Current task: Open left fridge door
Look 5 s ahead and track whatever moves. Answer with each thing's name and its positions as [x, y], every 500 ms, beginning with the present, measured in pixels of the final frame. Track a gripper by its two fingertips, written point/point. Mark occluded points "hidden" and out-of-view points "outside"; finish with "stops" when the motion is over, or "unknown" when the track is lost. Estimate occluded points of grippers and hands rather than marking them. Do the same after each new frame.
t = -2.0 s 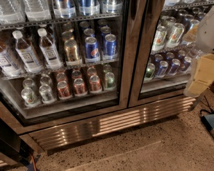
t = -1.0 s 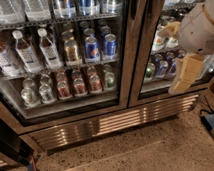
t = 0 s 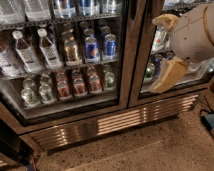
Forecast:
robot gripper with yellow fingers: [153, 21]/[150, 90] [158, 13]/[146, 81] [161, 10]/[146, 72] [164, 5]/[145, 60] [165, 0]/[144, 49] [161, 0]/[142, 47] [159, 1]/[142, 46] [156, 2]/[141, 44] [152, 2]/[138, 43] [146, 2]/[134, 42] [140, 3]/[129, 42]

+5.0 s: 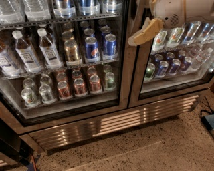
robot gripper with yellow fingers: [140, 3]/[129, 42] [136, 3]/[128, 42] [135, 4]/[125, 35] [134, 4]/[125, 26] [134, 5]/[128, 19] [133, 7]/[132, 17] [133, 7]/[132, 16] [135, 5]/[134, 14] [136, 3]/[135, 12] [136, 3]/[135, 11] [137, 2]/[136, 10]

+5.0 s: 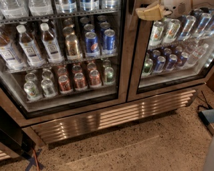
steel-framed glass fridge door: [72, 54] [72, 54] [72, 54] [72, 54] [72, 54] [72, 54] [71, 55] [70, 57] [70, 58] stops
robot gripper with yellow fingers: [137, 2]/[136, 10] [138, 1]/[137, 8] [138, 0]/[138, 7] [139, 0]/[139, 5] [139, 0]/[139, 5] [139, 0]/[139, 4] [139, 2]/[138, 8] [139, 6]/[137, 13] [138, 9]/[136, 18] stops

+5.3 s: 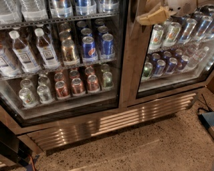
steel-framed glass fridge door: [70, 58] [70, 59] [70, 59] [71, 61] [72, 61] [72, 61] [72, 61] [72, 62] [73, 62] stops
robot gripper with yellow fingers: [139, 10]/[137, 19] [140, 11]/[139, 19] [142, 11]/[140, 20] [143, 15]/[141, 24] [142, 17]/[141, 25] [141, 18]/[140, 25] [141, 18]/[140, 26] [141, 19]/[140, 26] [141, 21]/[140, 29] [142, 23]/[142, 30] [143, 25]/[143, 32]

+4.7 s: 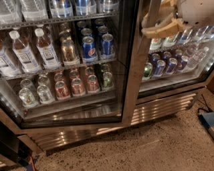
steel-framed glass fridge door: [74, 63] [74, 63] [74, 64] [75, 64] [75, 64] [76, 65] [76, 64] stops
robot gripper with yellow fingers: [143, 24]/[142, 31] [143, 25]/[143, 32] [144, 26]/[143, 34] [144, 28]/[144, 35] [145, 30]/[144, 37] [145, 32]/[145, 39] [144, 32]/[145, 40] [144, 33]/[146, 40] [144, 35]/[145, 43] [144, 37]/[145, 45] [143, 39]/[144, 48]

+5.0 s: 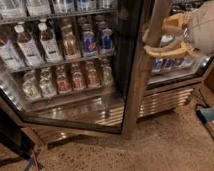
steel-framed glass fridge door: [78, 65] [78, 65] [78, 65] [77, 66] [78, 65] [79, 65] [79, 65] [78, 66] [77, 65] [61, 79] [14, 120]
robot gripper with yellow fingers: [143, 39]/[144, 48] [143, 41]/[144, 50] [143, 41]/[144, 50] [142, 43]/[143, 52] [141, 42]/[144, 54] [141, 41]/[144, 54] [140, 43]/[143, 56] [139, 45]/[142, 58] [141, 46]/[143, 57] [141, 49]/[143, 58] [139, 59]/[141, 62]

